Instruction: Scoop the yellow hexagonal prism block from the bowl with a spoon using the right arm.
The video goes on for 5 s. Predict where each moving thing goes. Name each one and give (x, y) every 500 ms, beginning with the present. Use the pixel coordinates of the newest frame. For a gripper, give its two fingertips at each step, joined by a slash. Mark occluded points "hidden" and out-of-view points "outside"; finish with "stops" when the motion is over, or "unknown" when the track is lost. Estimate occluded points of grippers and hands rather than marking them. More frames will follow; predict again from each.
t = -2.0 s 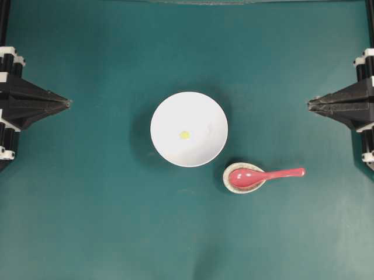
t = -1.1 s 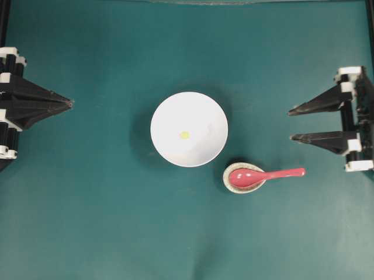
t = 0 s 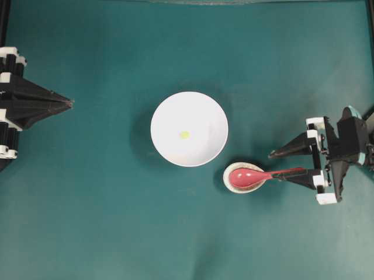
red soup spoon: (262, 176) (262, 176) (262, 176) (262, 176) (262, 176) (262, 176) (263, 178) (259, 167) (244, 145) (228, 133) (220, 129)
robot's right gripper: (277, 183)/(274, 150) (278, 189)/(275, 156) (279, 188)/(276, 156) (277, 188)/(274, 156) (275, 190)/(272, 158) (275, 185)/(272, 164) (275, 188)/(272, 167) (275, 178)/(272, 156) (255, 150)/(255, 129) (236, 138)/(238, 118) (228, 137)/(230, 117)

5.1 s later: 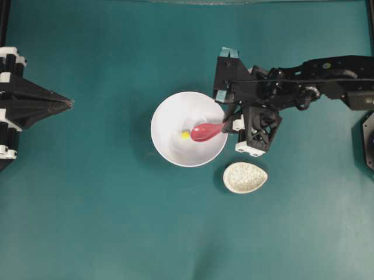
red soup spoon: (219, 129) (214, 129) (207, 127) (196, 122) (191, 115) (205, 121) (223, 130) (217, 129) (209, 128) (197, 124) (188, 121)
yellow hexagonal block: (185, 135) (182, 135) (176, 133) (165, 131) (185, 131) (186, 132) (186, 132) (186, 132) (182, 132) (169, 128) (162, 124)
robot's right gripper: (226, 137)/(228, 118) (223, 138)/(225, 119) (210, 134)/(213, 115) (200, 129)/(203, 109) (197, 123)/(200, 103) (221, 133)/(225, 114) (232, 137)/(238, 118) (224, 136)/(230, 118) (214, 135)/(219, 117) (200, 130)/(205, 112) (191, 126)/(197, 108)

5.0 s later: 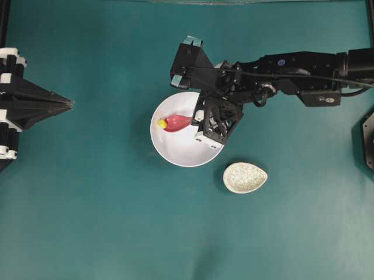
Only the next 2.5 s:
red soup spoon: (188, 121) (187, 122) (193, 115) (206, 110) (212, 107) (212, 107)
yellow hexagonal block: (162, 124) (164, 123) (168, 115) (182, 110) (188, 107) (188, 107)
robot's right gripper: (191, 126)/(197, 108) (191, 129)/(196, 110) (202, 124)/(206, 104) (224, 120)/(227, 97) stops

